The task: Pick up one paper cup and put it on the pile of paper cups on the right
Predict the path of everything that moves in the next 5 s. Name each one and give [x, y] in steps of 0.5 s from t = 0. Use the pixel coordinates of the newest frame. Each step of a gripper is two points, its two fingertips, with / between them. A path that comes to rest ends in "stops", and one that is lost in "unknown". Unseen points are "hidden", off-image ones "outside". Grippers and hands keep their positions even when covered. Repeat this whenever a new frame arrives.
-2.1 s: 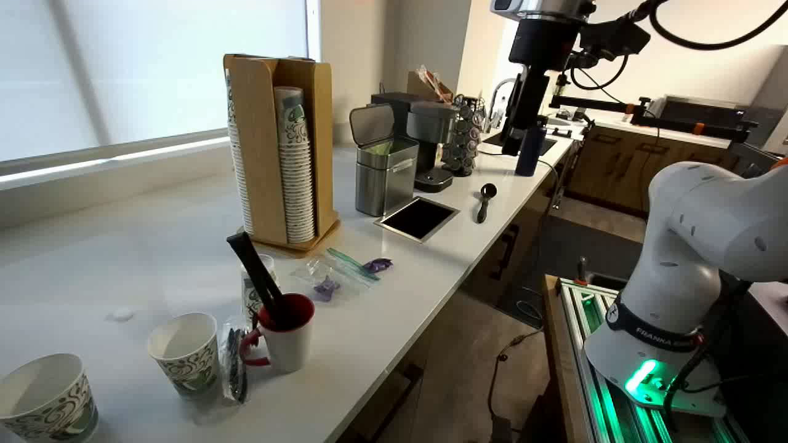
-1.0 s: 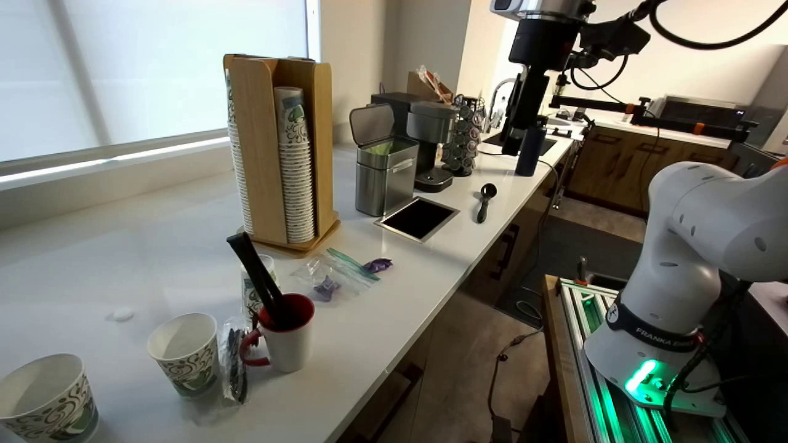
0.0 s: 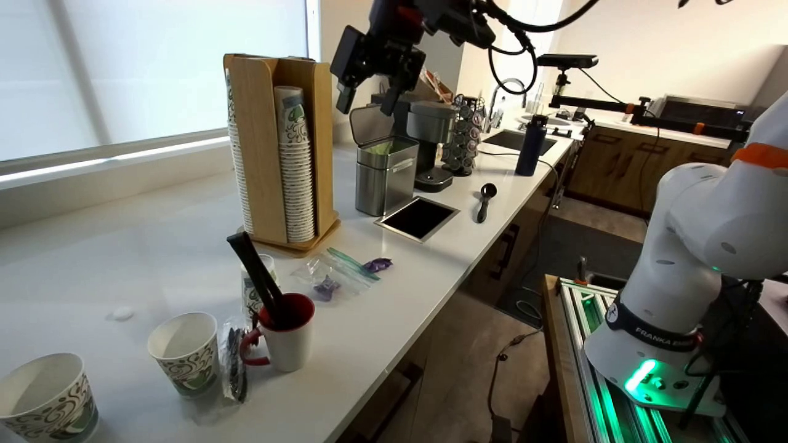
gripper: [383, 113]/[344, 112] [376, 113]/[335, 111] [349, 162]/[302, 171] [342, 171]/[296, 184] [313, 195]/[260, 202] [272, 210]/[221, 210] [273, 213]/[223, 214] [266, 234]/[217, 235] [270, 244]/[222, 247] [276, 259]/[229, 263] [281, 262]/[239, 266]

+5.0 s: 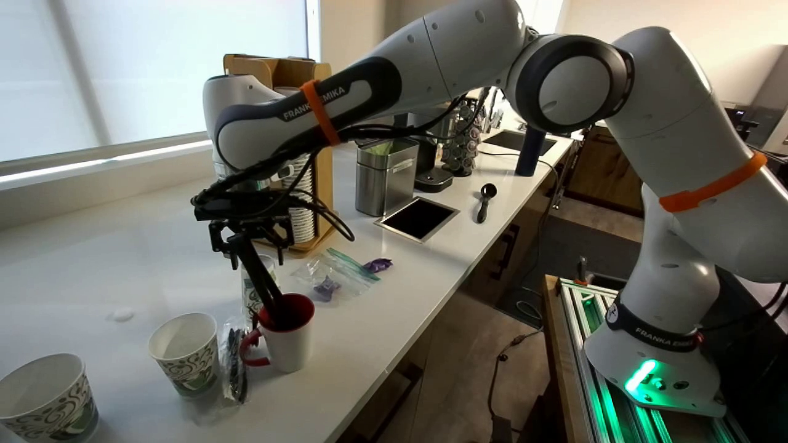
patterned paper cup: [261, 288] [253, 261] [236, 205] [251, 145] [265, 91] [272, 3] [277, 0] [285, 1] [292, 9] [290, 19] [290, 27]
gripper: [281, 262]/[239, 266] [271, 262]/[239, 264] [255, 194]/[219, 188] [294, 111]/[258, 96] [290, 76]/[255, 56] outside outside outside outside [322, 2]/outside [315, 10]/outside

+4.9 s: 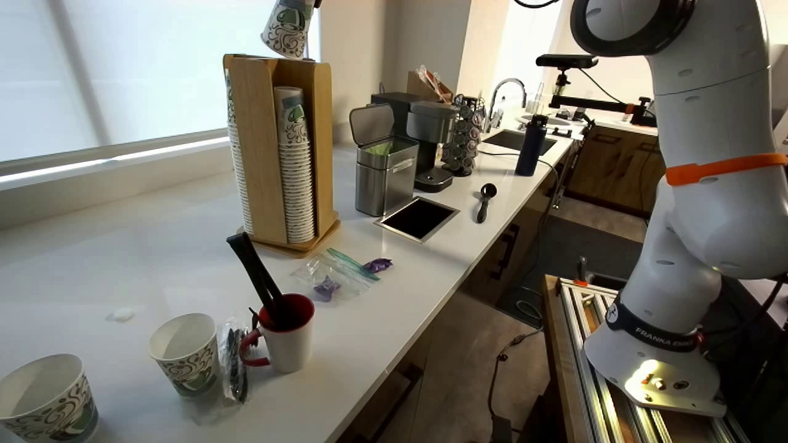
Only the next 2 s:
patterned paper cup: [289, 25] [293, 33] [298, 39] [296, 45] [292, 96]
gripper: [316, 7]/outside [318, 17]/[290, 1] [322, 23]/[294, 9] [320, 28]/[292, 15] [328, 25]/[287, 5]

